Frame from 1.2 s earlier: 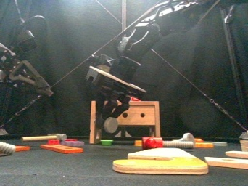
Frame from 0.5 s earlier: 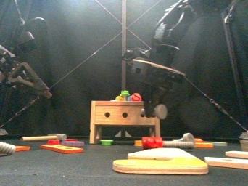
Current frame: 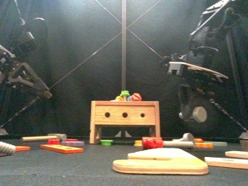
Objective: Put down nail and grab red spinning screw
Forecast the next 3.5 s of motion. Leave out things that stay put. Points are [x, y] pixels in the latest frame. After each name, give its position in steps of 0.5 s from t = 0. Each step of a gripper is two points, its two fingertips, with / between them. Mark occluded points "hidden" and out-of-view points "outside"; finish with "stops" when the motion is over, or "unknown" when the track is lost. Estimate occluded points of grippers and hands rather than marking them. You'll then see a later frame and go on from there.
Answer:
gray toy nail: [195, 115] [214, 132] [212, 142] stops
left gripper: [49, 97]/[52, 95] [49, 98]/[52, 96] [49, 98]/[52, 96] [49, 99]/[51, 97] [47, 102]/[49, 100] [45, 104]/[48, 101] stops
right gripper: [185, 120]/[191, 120] [202, 137]/[208, 137] [192, 136]/[202, 137] [178, 126]/[189, 128] [169, 125]/[179, 127] [169, 131]/[175, 133] [176, 144]/[178, 146] [177, 147]/[179, 148]

